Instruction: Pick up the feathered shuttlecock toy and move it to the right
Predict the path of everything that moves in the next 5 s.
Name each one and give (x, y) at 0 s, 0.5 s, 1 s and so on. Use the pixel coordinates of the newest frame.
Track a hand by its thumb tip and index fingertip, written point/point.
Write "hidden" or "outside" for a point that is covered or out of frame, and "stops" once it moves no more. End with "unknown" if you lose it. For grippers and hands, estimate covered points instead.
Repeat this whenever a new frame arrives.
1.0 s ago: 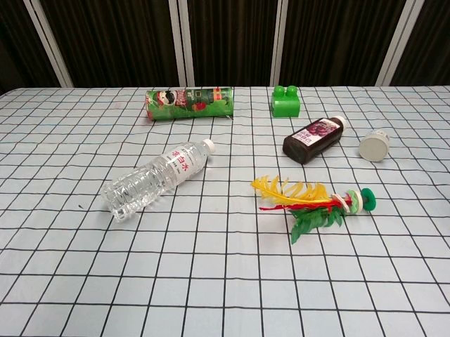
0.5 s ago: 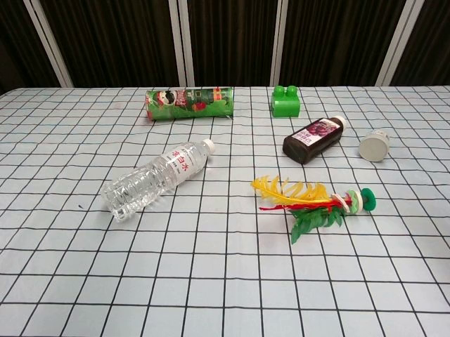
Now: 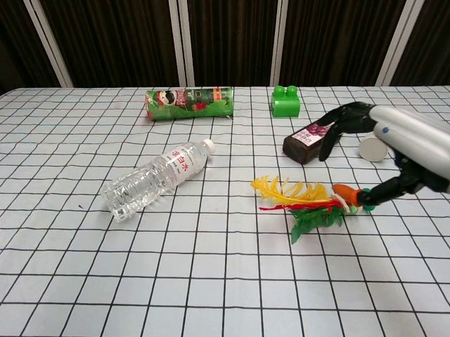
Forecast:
feathered shuttlecock toy: (319, 204) (319, 204) (319, 204) (319, 204) (320, 201) (345, 173) (408, 139) (383, 138) (360, 145) (382, 149) (383, 148)
five-fingered robot hand: (334, 187)/(322, 159) (284, 207)/(277, 184) (261, 218)/(258, 200) (264, 217)/(265, 204) (273, 199)/(277, 194) (316, 149)/(322, 141) (402, 105)/(410, 97) (389, 92)/(394, 80) (375, 100)/(380, 90) (410, 98)/(413, 72) outside

